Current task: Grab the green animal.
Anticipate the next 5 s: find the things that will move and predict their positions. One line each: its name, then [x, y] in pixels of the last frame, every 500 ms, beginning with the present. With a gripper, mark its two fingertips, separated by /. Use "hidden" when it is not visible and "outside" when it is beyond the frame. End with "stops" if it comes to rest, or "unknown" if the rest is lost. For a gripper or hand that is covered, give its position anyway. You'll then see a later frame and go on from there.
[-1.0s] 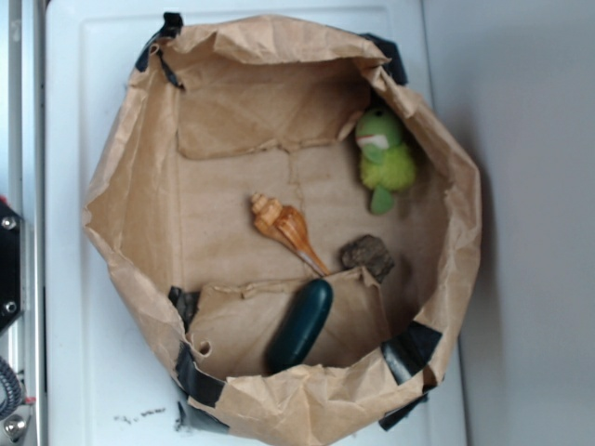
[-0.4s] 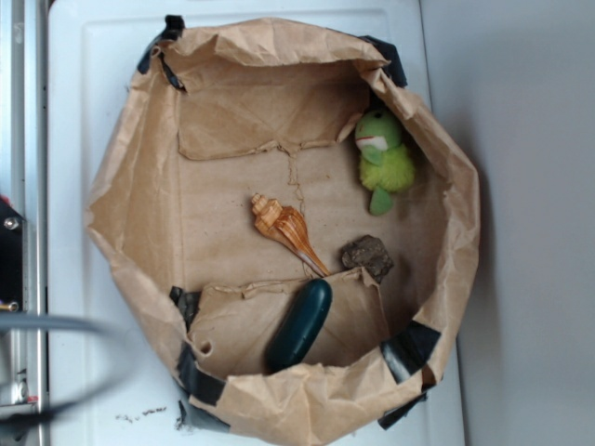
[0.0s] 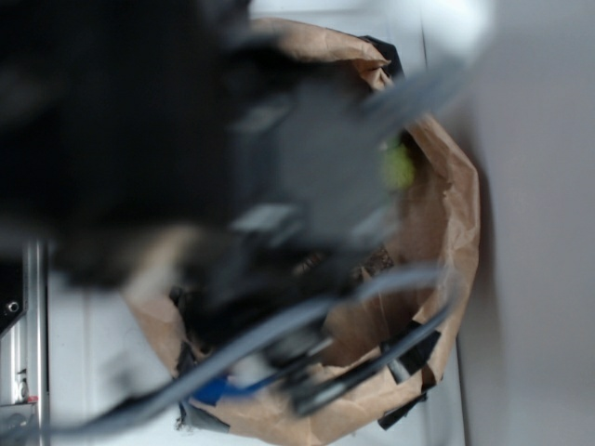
green plush animal: [385, 160] hidden [385, 160] [385, 160] [385, 160] [385, 160] [385, 160] hidden hidden hidden [399, 168]
black robot gripper: [246, 190]/[242, 283] [285, 163]/[284, 256] [153, 190]/[144, 279] [257, 171]/[249, 255] [311, 144]/[307, 228] [319, 136]/[334, 212] [353, 135]/[377, 200] [358, 146]/[386, 200] [363, 158]/[395, 200] [366, 168]/[404, 193] [372, 172]/[404, 181]

